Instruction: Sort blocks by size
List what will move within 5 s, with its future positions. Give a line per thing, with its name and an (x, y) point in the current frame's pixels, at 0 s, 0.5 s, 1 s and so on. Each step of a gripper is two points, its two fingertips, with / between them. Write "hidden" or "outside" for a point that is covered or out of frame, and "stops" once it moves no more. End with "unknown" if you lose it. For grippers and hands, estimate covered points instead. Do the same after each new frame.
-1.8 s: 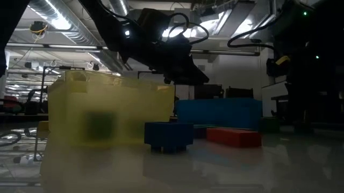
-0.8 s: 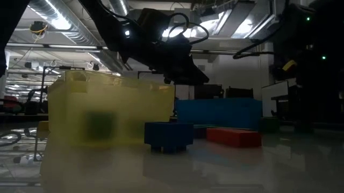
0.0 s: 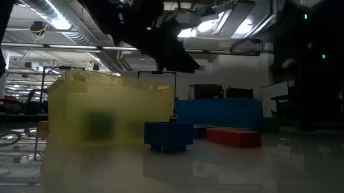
small green block: (304, 125) (252, 69) (194, 43) (140, 48) (135, 96) (137, 130) stops
long yellow block: (49, 127) (49, 127) (49, 127) (49, 127) (49, 127) (49, 127) (49, 127) (49, 127) hidden hidden (151, 57)
robot's left gripper: (193, 71)/(196, 68) (142, 70)/(143, 66) (83, 83)/(83, 79) (62, 86)/(59, 83) (43, 89)/(35, 85) (47, 110)/(38, 109) (56, 116)/(48, 117) (53, 127)/(46, 128) (51, 128)/(47, 129) (66, 100)/(64, 99) (153, 51)/(154, 47)
robot's right gripper: (301, 130)/(301, 131) (255, 69)/(250, 78) (186, 38)/(182, 45) (132, 52)/(132, 58) (121, 59)/(123, 65) (126, 52)/(129, 60) (164, 51)/(164, 56) (207, 37)/(201, 43) (259, 38)/(249, 43) (276, 77)/(268, 81) (277, 99)/(275, 102)

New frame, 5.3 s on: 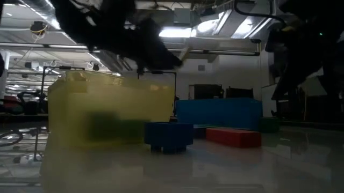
robot's left gripper: (180, 69)/(182, 67) (202, 87)/(207, 86) (181, 55)/(184, 51) (133, 29)/(129, 13) outside outside outside outside outside outside outside

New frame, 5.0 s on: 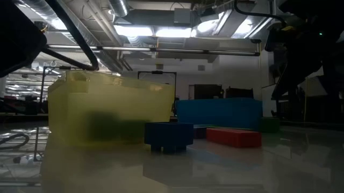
red block: hidden hidden hidden hidden hidden hidden (88, 43) (247, 5) hidden hidden hidden
robot's left gripper: outside outside outside outside outside outside (128, 55)/(155, 17) (248, 14)/outside (224, 67)/(229, 57) (207, 84)/(213, 76) (207, 84)/(213, 76)
robot's right gripper: (273, 97)/(271, 100) (273, 97)/(271, 100) (273, 97)/(271, 100) (273, 97)/(271, 100) (273, 97)/(271, 100) (273, 97)/(271, 100) (274, 97)/(271, 100) (273, 86)/(268, 90) (276, 82)/(266, 84) (283, 98)/(276, 99) (264, 98)/(264, 101)

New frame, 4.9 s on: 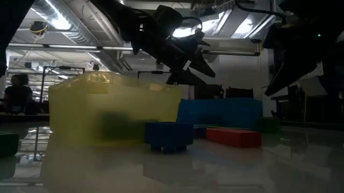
small green block: (269, 125) (269, 125) (269, 125) (273, 126) (273, 126) (274, 125) (275, 125) (274, 125) (265, 117) (223, 81) (180, 44)
robot's left gripper: (206, 85)/(213, 76) (206, 83)/(210, 75) (197, 62)/(200, 55) (194, 57)/(197, 50) (196, 54)/(199, 47) (191, 45)/(194, 38) (188, 44)/(190, 37) (187, 36)/(189, 29) (169, 20)/(172, 11) (126, 18)/(128, 7) (84, 9)/outside
robot's right gripper: (266, 95)/(264, 98) (264, 109)/(266, 110) (259, 121)/(261, 121) (261, 125)/(263, 124) (257, 115)/(256, 113) (268, 121)/(267, 118) (270, 128)/(268, 125) (272, 130)/(270, 128) (276, 124)/(272, 125) (236, 53)/(230, 62) (178, 35)/(175, 45)

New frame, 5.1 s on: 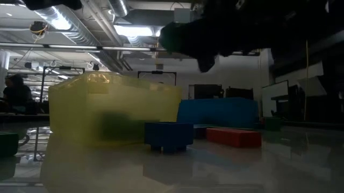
small green block: (171, 37) (131, 93) (107, 127) stops
long green block: (8, 145) (8, 145) (8, 145) (8, 145) (8, 145) (8, 145) (8, 145) (9, 144) (15, 126) (84, 96) (193, 66)
robot's left gripper: (77, 6)/outside outside (40, 36)/(25, 17) outside (9, 94)/outside outside (30, 113)/outside (11, 131)/outside outside (110, 30)/(91, 10) (207, 59)/(209, 60)
robot's right gripper: (171, 37)/(167, 48) (132, 53)/(133, 64) (158, 42)/(156, 50) (194, 9)/(191, 19) outside/(219, 6) (245, 20)/(242, 30) (251, 37)/(248, 46) (253, 43)/(249, 51) stops

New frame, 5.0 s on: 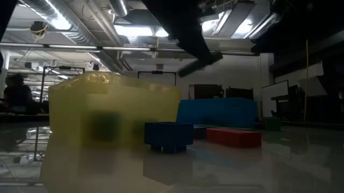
long yellow block: hidden hidden hidden hidden hidden hidden hidden hidden (177, 42) (210, 71) hidden
robot's left gripper: (208, 60)/(211, 62) (209, 76)/(214, 77) (131, 55)/(134, 48) (35, 39)/(7, 22) outside outside outside (38, 71)/(24, 65) (189, 36)/(189, 33) (208, 74)/(213, 73) (155, 59)/(160, 53)
robot's right gripper: (254, 46)/(250, 53) (257, 52)/(253, 58) (259, 57)/(255, 62) (259, 57)/(255, 62) (259, 57)/(255, 62) (259, 57)/(255, 62) (259, 57)/(255, 62) (259, 57)/(255, 62) (259, 57)/(254, 62) (259, 56)/(255, 62) (262, 63)/(257, 67)

